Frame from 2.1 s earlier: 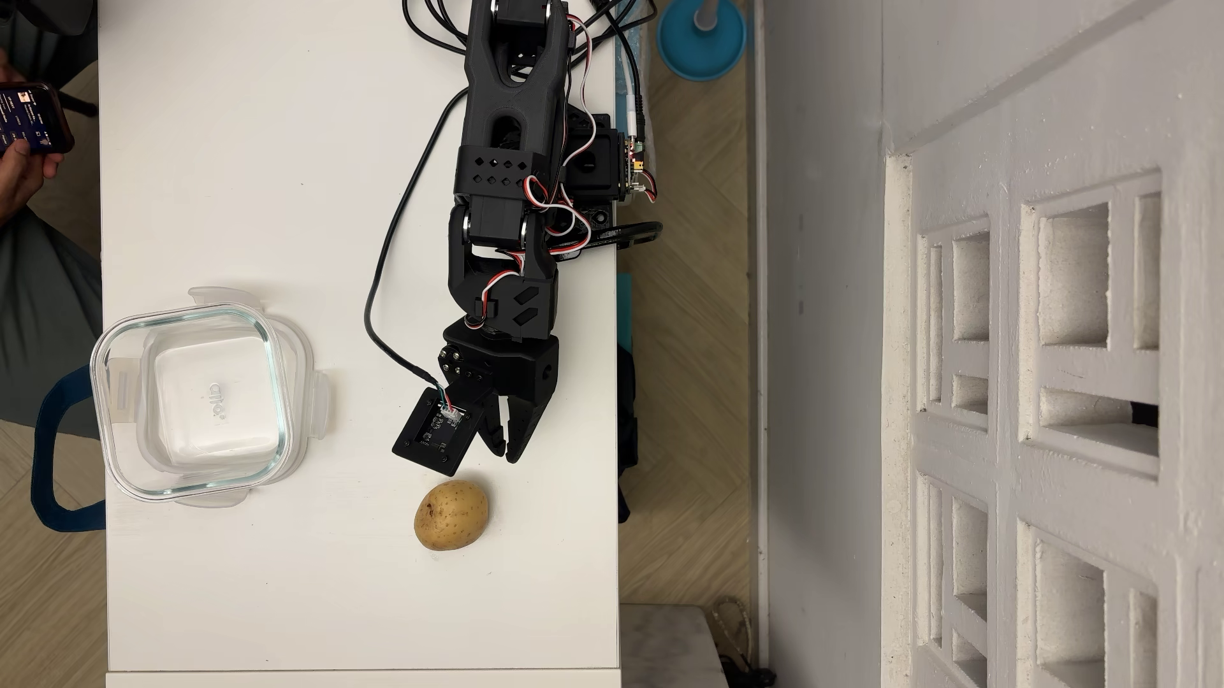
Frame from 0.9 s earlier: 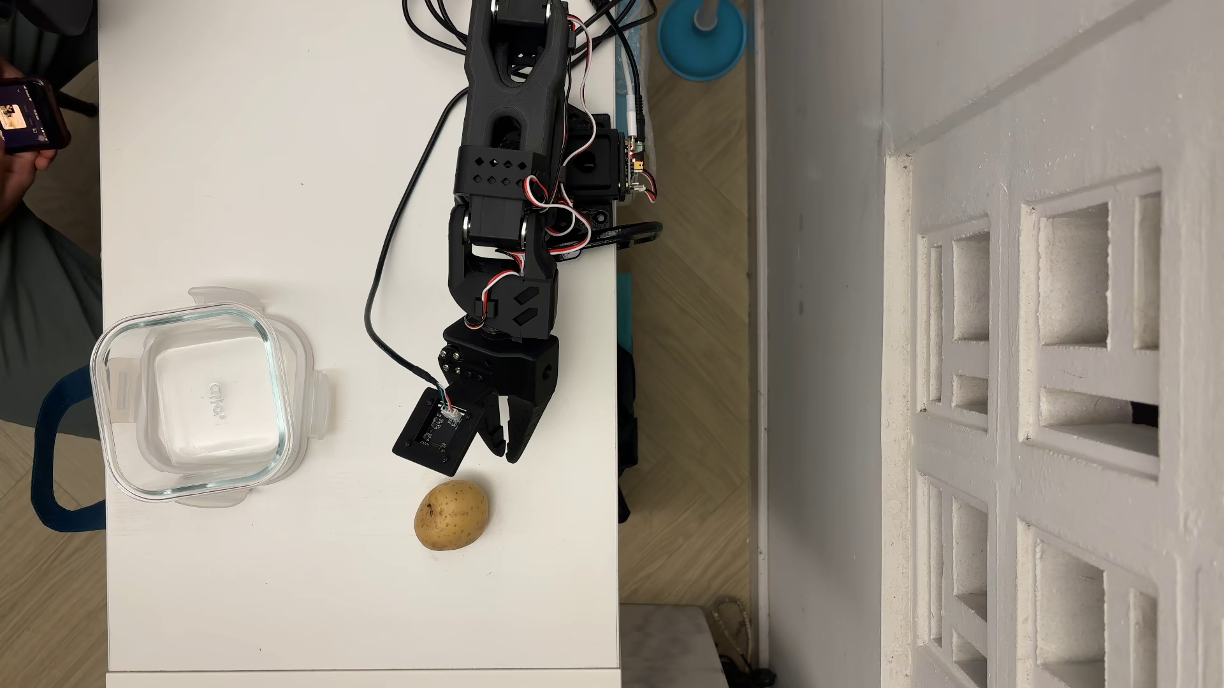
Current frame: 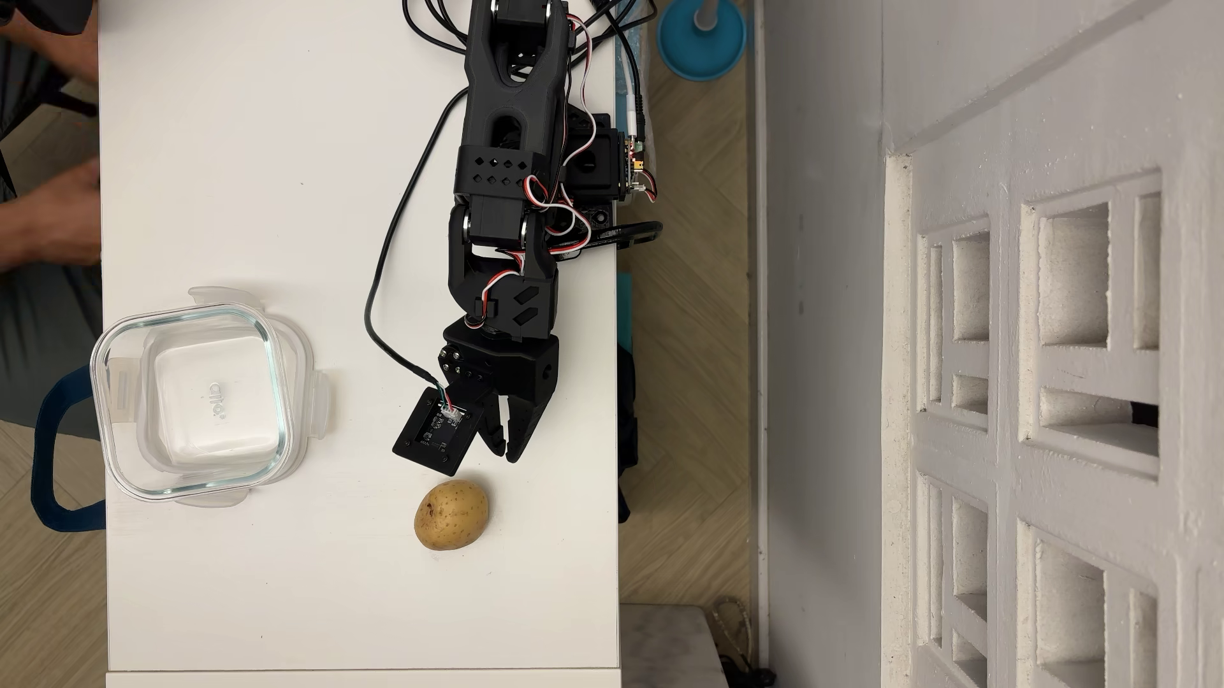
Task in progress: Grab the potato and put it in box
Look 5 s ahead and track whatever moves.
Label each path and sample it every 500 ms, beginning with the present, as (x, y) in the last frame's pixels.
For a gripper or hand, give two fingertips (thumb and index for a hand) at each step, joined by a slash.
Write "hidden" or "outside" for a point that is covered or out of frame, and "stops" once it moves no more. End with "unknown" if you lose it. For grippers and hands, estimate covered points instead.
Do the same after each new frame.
black robot gripper: (499, 455)/(513, 462) (499, 455)/(513, 462) (499, 455)/(512, 463) (493, 459)/(509, 468) (470, 472)/(498, 487) (447, 485)/(488, 506) (432, 497)/(484, 520) (417, 510)/(465, 535) stops
human hand on the left: (111, 182)/(138, 206) (100, 155)/(126, 179) (30, 16)/(47, 48) (40, 4)/(64, 30) (32, 4)/(57, 20) (23, 4)/(50, 10) (23, 12)/(49, 28) (13, 32)/(36, 54) (20, 37)/(45, 63) (27, 42)/(53, 73) (13, 52)/(38, 80)
human hand on the right: (88, 67)/(109, 69) (75, 36)/(101, 38) outside (67, 31)/(86, 23) outside outside outside outside outside (0, 80)/(8, 115) (4, 141)/(17, 183)

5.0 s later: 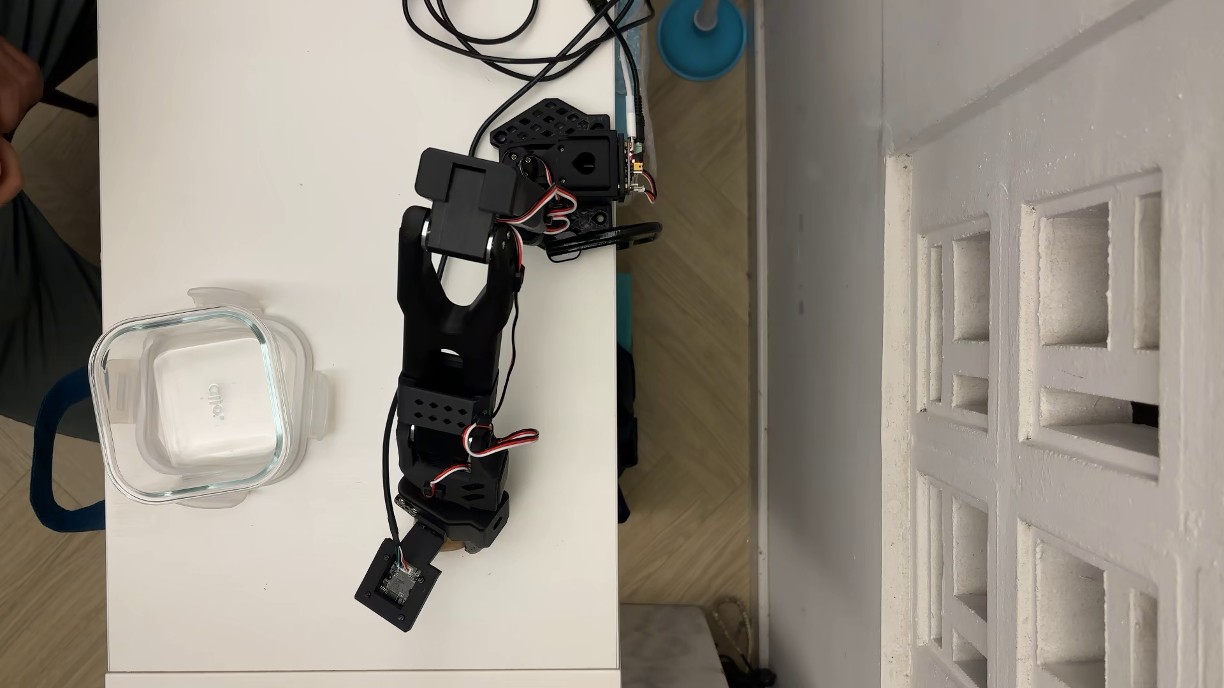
yellow-brown potato: (453, 514) (394, 535) (193, 478) (197, 458) (200, 438) (203, 422) hidden hidden hidden (201, 419) (201, 419)
black robot gripper: (425, 512)/(472, 539) (366, 533)/(414, 573) (168, 462)/(197, 524) (174, 441)/(203, 500) (181, 420)/(209, 477) (183, 408)/(211, 463) (168, 431)/(197, 482) (181, 449)/(208, 493) (302, 447)/(322, 476) (423, 446)/(436, 458) (454, 431)/(463, 441)
human hand on the left: (13, 52)/(38, 80) outside outside outside outside outside outside outside outside (4, 67)/(17, 107) outside
human hand on the right: (4, 141)/(17, 183) outside outside outside outside outside outside outside outside (46, 8)/(69, 15) (56, 2)/(76, 4)

